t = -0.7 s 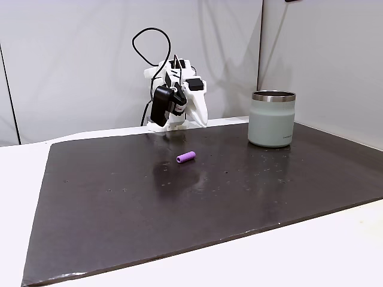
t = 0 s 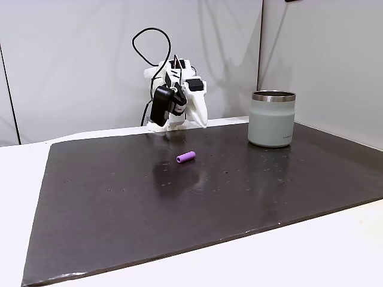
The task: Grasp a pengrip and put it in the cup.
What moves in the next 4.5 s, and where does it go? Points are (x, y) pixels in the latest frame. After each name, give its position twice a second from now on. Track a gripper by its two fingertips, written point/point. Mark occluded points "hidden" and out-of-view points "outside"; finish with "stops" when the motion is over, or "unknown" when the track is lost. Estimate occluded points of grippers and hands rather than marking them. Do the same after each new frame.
purple pen grip: (186, 157) (186, 157) (186, 157) (185, 156) (183, 156) (189, 144) (208, 113) (251, 79) (268, 79) hidden
white robot gripper: (203, 127)/(206, 126) (199, 135)/(202, 135) (195, 143)/(197, 144) (188, 148)/(191, 150) (180, 153)/(185, 156) (184, 144)/(188, 147) (206, 114)/(208, 116) (248, 80)/(252, 80) (265, 82)/(270, 80) (267, 83)/(293, 73)

